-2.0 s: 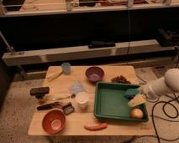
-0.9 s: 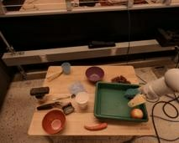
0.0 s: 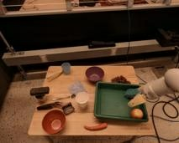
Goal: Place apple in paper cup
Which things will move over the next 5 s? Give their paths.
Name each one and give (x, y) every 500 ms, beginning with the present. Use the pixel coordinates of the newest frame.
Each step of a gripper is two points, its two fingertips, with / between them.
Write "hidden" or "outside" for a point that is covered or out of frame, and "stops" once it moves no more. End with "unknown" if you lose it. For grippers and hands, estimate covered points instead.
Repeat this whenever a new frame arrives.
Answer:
robot's right gripper: (129, 104)/(136, 90) (129, 104)/(136, 90) (129, 104)/(136, 90) (130, 102)/(135, 85) (131, 96)/(134, 75) (135, 102)/(132, 80) (142, 108)/(131, 86) (139, 108)/(125, 88) (140, 114)/(126, 94) (140, 114)/(125, 95) (140, 114)/(125, 96)

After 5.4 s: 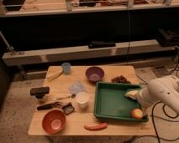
red-yellow apple: (137, 114) (137, 114) (137, 114) (137, 114) (137, 114) (137, 114) (137, 115) (138, 115) (136, 113) (136, 111) (136, 107)
teal sponge: (133, 93) (133, 93) (133, 93) (133, 93) (133, 93) (133, 93) (134, 94) (134, 95) (132, 93) (131, 92) (130, 91)
robot's right gripper: (141, 113)/(125, 96) (145, 112)/(129, 96) (142, 112)/(126, 97) (140, 113)/(124, 98) (139, 115)/(123, 100) (140, 116)/(123, 102) (139, 117)/(123, 103) (140, 117)/(124, 103) (135, 114)/(128, 107) (132, 110)/(131, 109) (134, 103)/(133, 102)

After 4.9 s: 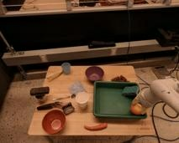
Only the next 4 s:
red-yellow apple: (136, 109) (128, 98) (112, 88) (100, 84) (92, 85) (86, 88) (84, 93) (83, 95) (82, 96)
robot's right gripper: (134, 105)/(133, 104) (126, 94)/(125, 93) (109, 84)/(108, 83) (95, 77)/(94, 77) (87, 78)/(86, 77) (84, 85)/(83, 84) (82, 91)/(81, 90) (80, 93)/(78, 92) (84, 96)/(72, 90)

